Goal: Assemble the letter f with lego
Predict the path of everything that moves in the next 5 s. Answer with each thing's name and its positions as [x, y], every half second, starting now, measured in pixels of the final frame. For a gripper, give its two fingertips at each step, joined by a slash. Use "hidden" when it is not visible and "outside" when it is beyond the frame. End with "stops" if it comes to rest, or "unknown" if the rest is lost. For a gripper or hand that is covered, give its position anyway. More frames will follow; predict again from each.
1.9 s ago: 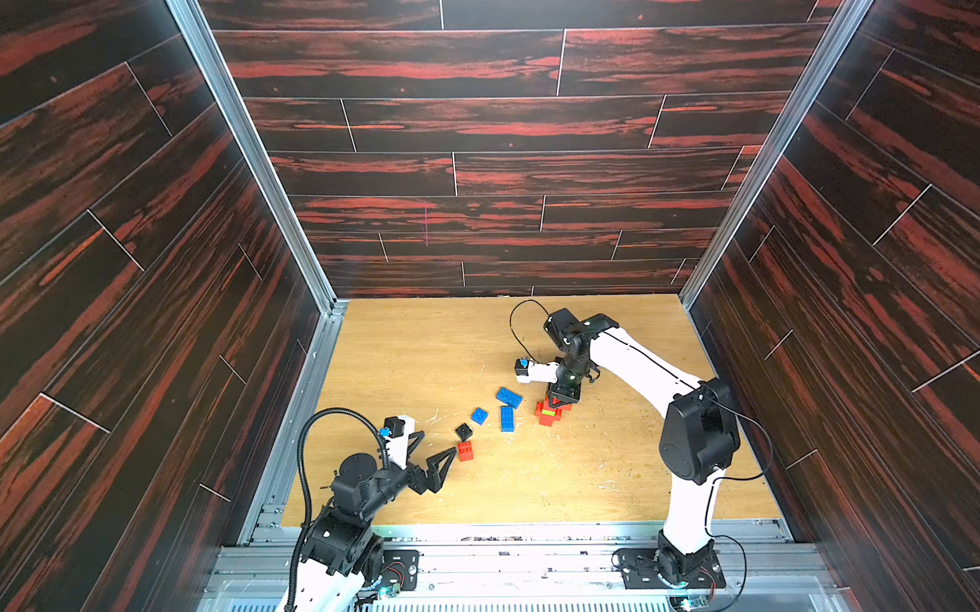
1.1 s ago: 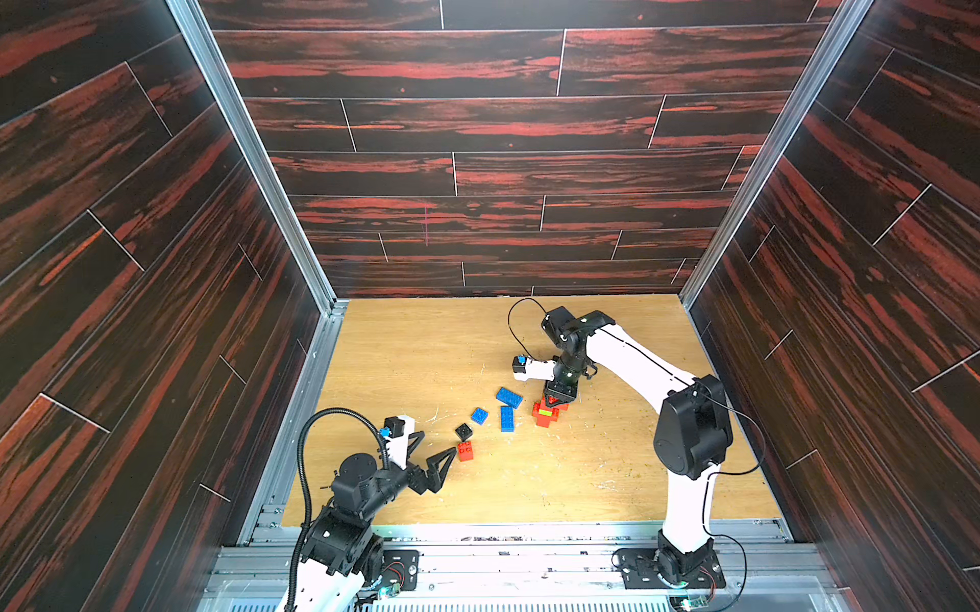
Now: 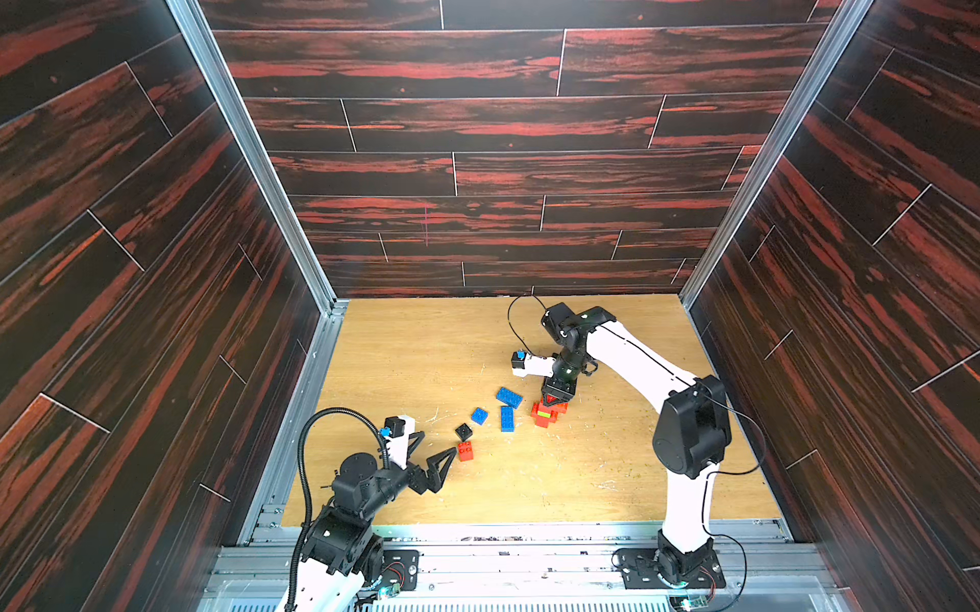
robot's left gripper: [424, 434]/[455, 450] [424, 434]/[455, 450] [424, 434]/[455, 450] [425, 431]/[456, 446] [434, 413]/[465, 422] [447, 412]/[475, 415] [484, 409]/[507, 427] [511, 412]/[523, 442] [523, 408]/[532, 437] [531, 406]/[542, 434] [539, 402]/[550, 429]
robot's right gripper: [545, 405]/[548, 392] [545, 405]/[552, 372] [543, 416]/[555, 382] [535, 443]/[557, 414] [534, 462]/[562, 433] [543, 464]/[573, 438] [545, 470]/[575, 444] stops

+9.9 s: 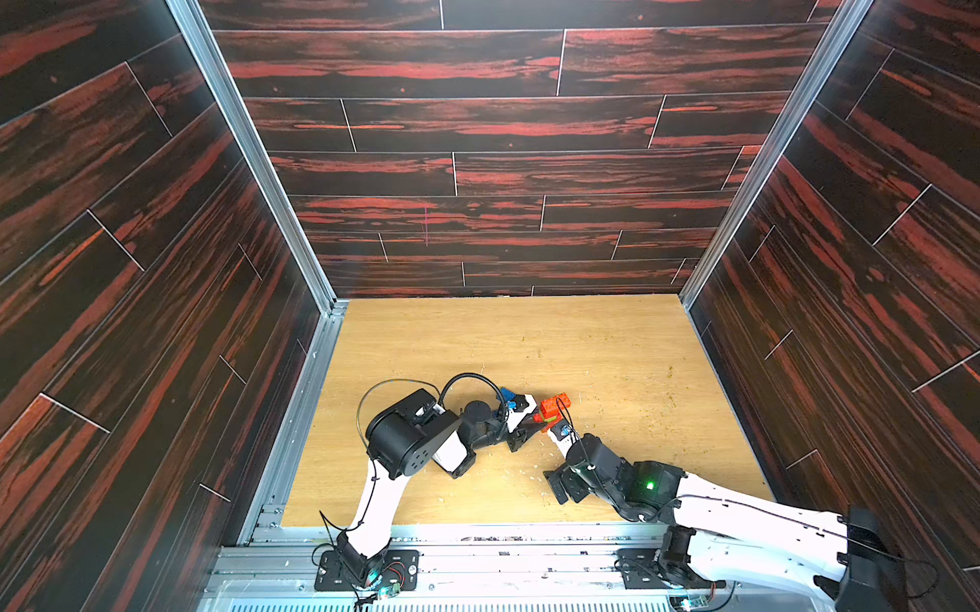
red, orange and lime lego assembly: [551, 410] [553, 409] [563, 395] [572, 381] [570, 365] [566, 353] stops
robot's left gripper: [541, 412]/[547, 423] [543, 410]/[549, 421] [549, 402]/[555, 412] [561, 384]/[568, 393] [562, 358]/[568, 361] [559, 356]/[564, 355] stops
robot's right gripper: [545, 475]/[576, 450] [545, 476]/[576, 450] [545, 474]/[576, 449] [544, 476]/[575, 449] [545, 474]/[576, 447] [545, 473]/[578, 446] [561, 462]/[599, 442] stops

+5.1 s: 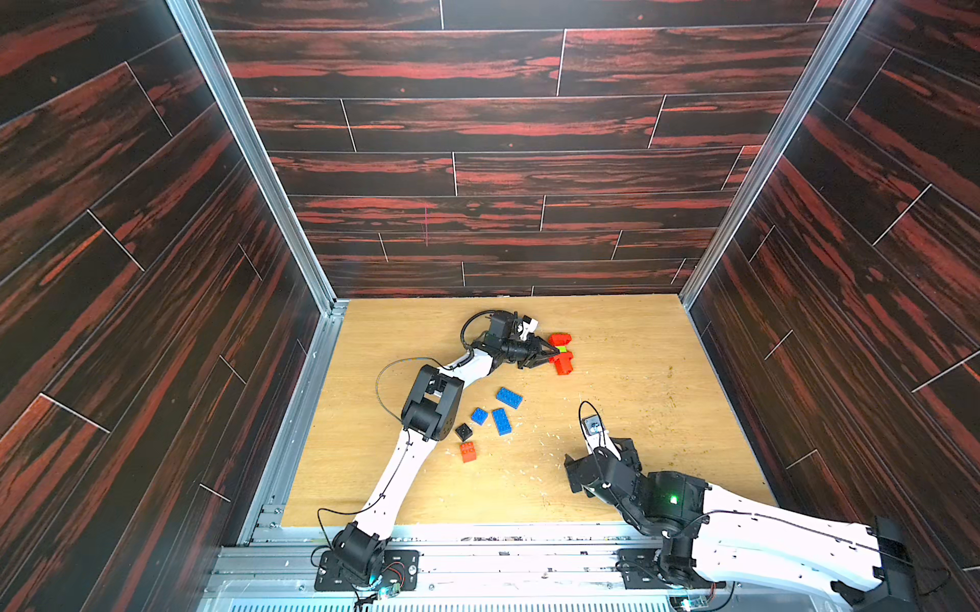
robot's left gripper: [554, 355]/[559, 350] [552, 356]/[560, 348] [546, 354]/[556, 348] [531, 355]/[544, 352] [502, 352]/[526, 354] [456, 371]/[491, 380] [397, 407]/[438, 423] [398, 424]/[437, 444] [408, 430]/[444, 456] [392, 435]/[430, 466] [395, 442]/[431, 474]
robot's right gripper: [567, 457]/[607, 441] [567, 458]/[607, 441] [566, 458]/[606, 441] [566, 458]/[606, 441] [563, 460]/[602, 442] [551, 471]/[586, 448] [520, 472]/[554, 445] [488, 468]/[520, 445] [469, 471]/[499, 450] [456, 472]/[485, 453] [454, 470]/[481, 454]

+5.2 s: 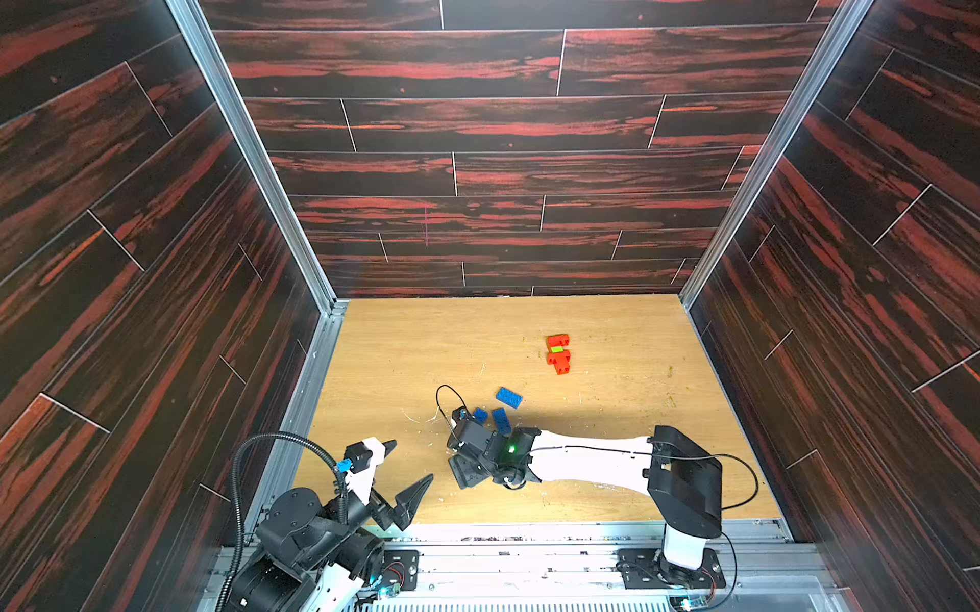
robot's right gripper: [454, 468]/[481, 452] [455, 463]/[481, 450] [454, 457]/[477, 446] [454, 453]/[473, 444] [458, 453]/[469, 448] [468, 451]/[478, 443] [493, 466]/[497, 454] [515, 453]/[517, 441] [528, 452]/[530, 441] stops

